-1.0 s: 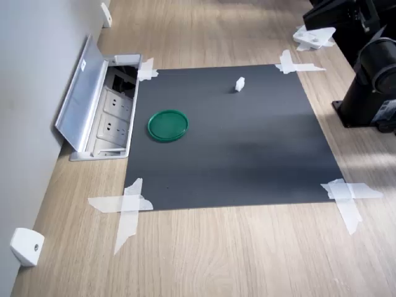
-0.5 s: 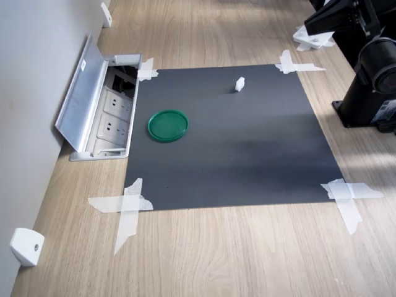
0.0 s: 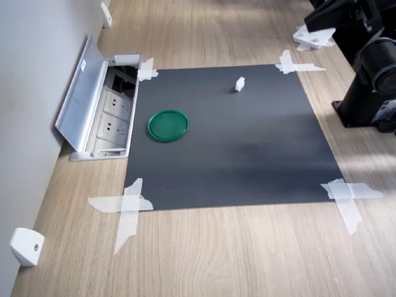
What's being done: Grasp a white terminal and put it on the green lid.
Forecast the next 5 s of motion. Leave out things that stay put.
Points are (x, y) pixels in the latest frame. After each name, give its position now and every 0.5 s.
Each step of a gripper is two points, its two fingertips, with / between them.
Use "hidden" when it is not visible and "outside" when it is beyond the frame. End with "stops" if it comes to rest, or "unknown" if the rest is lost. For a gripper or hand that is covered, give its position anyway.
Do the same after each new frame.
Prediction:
white terminal: (240, 84) (240, 84) (240, 84) (240, 84) (240, 84) (240, 84) (240, 84) (240, 84) (240, 84) (225, 79) (200, 72)
black robot gripper: (307, 30)/(309, 32) (279, 8)/(281, 9) (258, 27)/(261, 29) (249, 35)/(261, 42) (241, 43)/(259, 52) (233, 52)/(255, 62) (230, 67)/(252, 76) (229, 77)/(251, 87) (228, 84)/(248, 93) (215, 81)/(232, 89) (193, 75)/(205, 81)

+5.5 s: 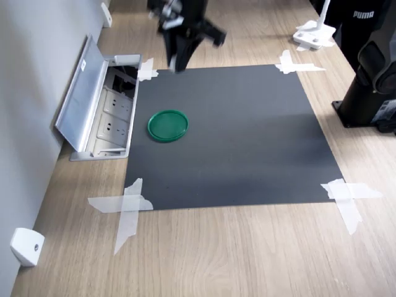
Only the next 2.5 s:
white terminal: (174, 64) (166, 110) (170, 116) stops
black robot gripper: (171, 69)/(179, 72) (163, 113)/(170, 116) (160, 115)/(176, 125) (195, 90)/(208, 98) (239, 58)/(247, 63) (283, 26)/(286, 28)

